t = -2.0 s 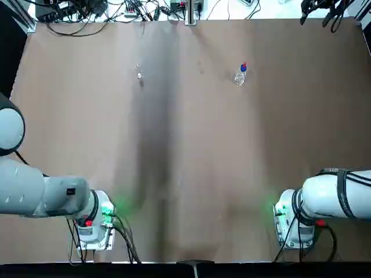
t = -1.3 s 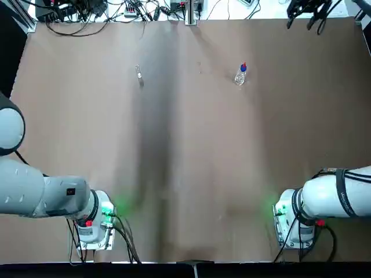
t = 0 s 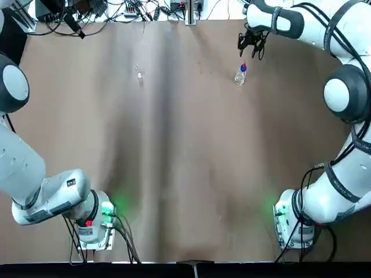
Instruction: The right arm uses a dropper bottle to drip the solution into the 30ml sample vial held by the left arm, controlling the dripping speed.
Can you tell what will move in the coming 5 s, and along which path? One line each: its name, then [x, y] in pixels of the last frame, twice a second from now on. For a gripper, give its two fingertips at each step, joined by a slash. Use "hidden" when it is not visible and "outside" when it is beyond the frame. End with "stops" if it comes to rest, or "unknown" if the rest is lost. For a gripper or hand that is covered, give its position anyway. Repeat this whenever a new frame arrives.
left gripper: [82, 38]/[84, 35] [94, 44]/[96, 31] [110, 55]/[111, 41] [124, 66]/[127, 51] [130, 71]/[133, 56] [134, 74]/[136, 59] [135, 76]/[137, 61] [136, 78]/[139, 63] [137, 78]/[140, 65] [138, 78]/[140, 66] [139, 77]/[141, 68]
right gripper: [241, 56]/[253, 58] [242, 58]/[252, 59] [242, 61]/[251, 63] [243, 62]/[250, 64] [242, 64]/[248, 65] stops

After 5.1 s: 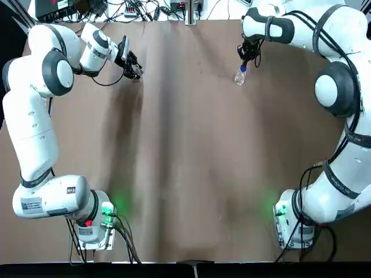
clear glass sample vial: [139, 71] [139, 71] [139, 71] [139, 70] [144, 67] [151, 63] [163, 60] [181, 62] [191, 64] [196, 64] [197, 64]
dropper with red bulb: [243, 68] [243, 68] [243, 68] [243, 68] [243, 68] [243, 67] [245, 64] [246, 61] [246, 58] [247, 54] [245, 52]
left gripper: [139, 77]/[141, 68] [139, 77]/[141, 69] [140, 76]/[141, 70] [140, 76]/[142, 70] [146, 72]/[147, 67] [152, 69]/[153, 63] [164, 67]/[165, 61] [182, 70]/[183, 63] [191, 71]/[192, 65] [196, 72]/[197, 65] [197, 72]/[198, 65]
right gripper: [243, 65]/[245, 65] [243, 65]/[245, 65] [243, 64]/[246, 65] [243, 64]/[246, 65] [243, 63]/[246, 64] [243, 62]/[246, 63] [245, 60]/[248, 61] [246, 56]/[249, 57] [246, 53]/[250, 54] [247, 49]/[251, 50] [246, 46]/[250, 47]

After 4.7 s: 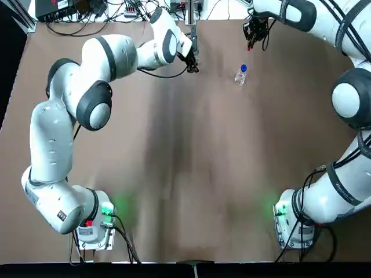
clear glass sample vial: [197, 64] [198, 64] [200, 66] [202, 67] [204, 67] stops
dropper with red bulb: [248, 52] [244, 51] [237, 50] [230, 49] [225, 48] [220, 48] [216, 48] [213, 52] [213, 53] stops
left gripper: [197, 71]/[198, 64] [198, 72]/[198, 65] [200, 74]/[201, 66] [202, 75]/[203, 68] stops
right gripper: [248, 47]/[252, 48] [244, 46]/[248, 47] [238, 45]/[241, 46] [231, 44]/[234, 45] [226, 43]/[229, 45] [222, 43]/[225, 45] [217, 42]/[220, 45] [215, 47]/[219, 49] [215, 47]/[219, 50] stops

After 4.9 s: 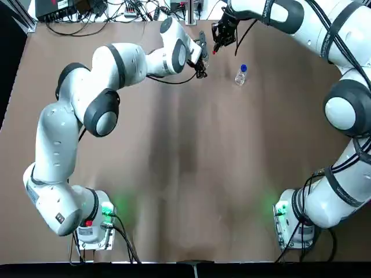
clear glass sample vial: [206, 67] [206, 67] [206, 67] [206, 67] [205, 66] [201, 63] [193, 60] [176, 59] [161, 59] [148, 62] [141, 63]
dropper with red bulb: [212, 55] [212, 55] [213, 55] [213, 53] [215, 50] [223, 47] [236, 44] [247, 46] [252, 49] [250, 53] [248, 55]
left gripper: [205, 76]/[206, 68] [205, 76]/[206, 68] [206, 76]/[206, 68] [206, 75]/[206, 68] [205, 74]/[205, 67] [201, 71]/[202, 63] [194, 66]/[194, 60] [177, 65]/[178, 59] [162, 66]/[163, 59] [150, 68]/[151, 62] [142, 69]/[143, 63]
right gripper: [214, 50]/[217, 52] [214, 50]/[217, 52] [215, 49]/[217, 51] [215, 48]/[218, 50] [217, 45]/[220, 46] [226, 41]/[228, 43] [238, 39]/[241, 41] [249, 40]/[251, 42] [254, 44]/[256, 45] [251, 48]/[254, 49] [249, 50]/[252, 51]

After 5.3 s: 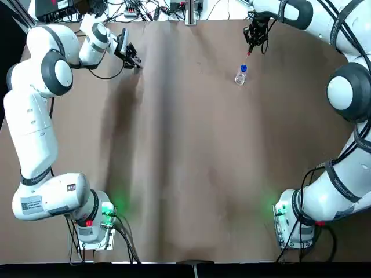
dropper with red bulb: [248, 56] [247, 57] [246, 60] [246, 62] [245, 64] [244, 66] stops
left gripper: [139, 67]/[140, 61] [146, 70]/[147, 63] [145, 71]/[147, 60] [142, 72]/[146, 57] [138, 65]/[139, 51] [133, 57]/[133, 45] [128, 49]/[127, 40] [123, 43]/[117, 38] [110, 40]/[95, 36] [97, 39]/[75, 37] [92, 32]/[69, 28]
right gripper: [249, 51]/[251, 52] [249, 52]/[251, 53] [247, 54]/[250, 55] [248, 55]/[251, 56] [261, 46]/[268, 47] [273, 36]/[284, 38] [288, 26]/[302, 28] [296, 17]/[315, 19] [291, 18]/[313, 20] [293, 19]/[315, 20] [301, 17]/[323, 18]

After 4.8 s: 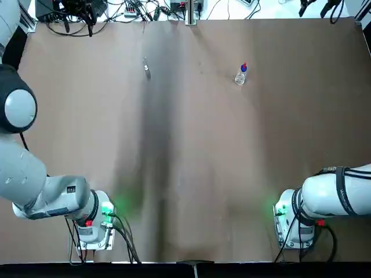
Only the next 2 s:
left gripper: [91, 37]/[68, 32] [93, 26]/[71, 21] outside outside outside

